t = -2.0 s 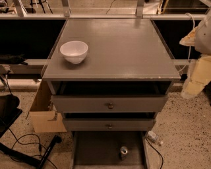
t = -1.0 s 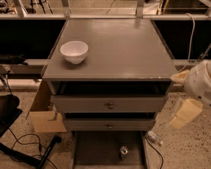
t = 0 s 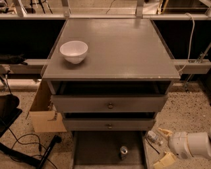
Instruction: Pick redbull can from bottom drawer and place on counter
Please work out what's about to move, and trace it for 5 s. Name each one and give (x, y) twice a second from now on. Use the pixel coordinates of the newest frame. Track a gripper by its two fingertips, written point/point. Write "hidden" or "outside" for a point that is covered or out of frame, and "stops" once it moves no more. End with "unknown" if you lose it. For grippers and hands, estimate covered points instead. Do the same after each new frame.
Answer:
robot gripper: (158, 129)/(154, 166) (154, 130)/(152, 166) (150, 129)/(151, 162) (150, 132)/(153, 163) (149, 139)/(154, 168) (146, 143)/(152, 168) (142, 144)/(148, 168) (135, 142)/(139, 168) (130, 140)/(133, 168) (126, 139)/(128, 168) (123, 142)/(123, 165)

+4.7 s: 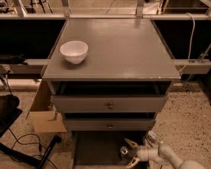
silver and blue Red Bull can: (124, 153) (124, 153) (124, 154) (125, 155) (127, 156) (137, 154) (147, 146) (147, 144) (151, 135) (156, 122) (163, 103)
robot gripper: (125, 139)/(126, 168) (121, 143)/(122, 164) (118, 147)/(118, 159) (119, 148)/(120, 159) (121, 150)/(122, 159) (130, 147)/(132, 156) (140, 138)/(141, 147) (140, 136)/(141, 146) (142, 127)/(144, 137) (147, 113)/(149, 122) (152, 93)/(154, 102)

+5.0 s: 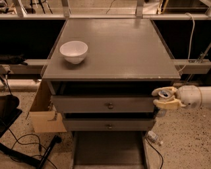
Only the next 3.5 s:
silver and blue Red Bull can: (163, 103) (164, 84) (166, 65) (166, 52) (161, 49) (156, 47) (155, 46) (155, 46)
robot gripper: (152, 93)/(154, 102) (154, 74)/(155, 82) (156, 54)/(156, 62) (157, 40)/(156, 48) (154, 37)/(152, 44) (151, 35)/(148, 41) (151, 34)/(146, 40) (151, 33)/(146, 40)

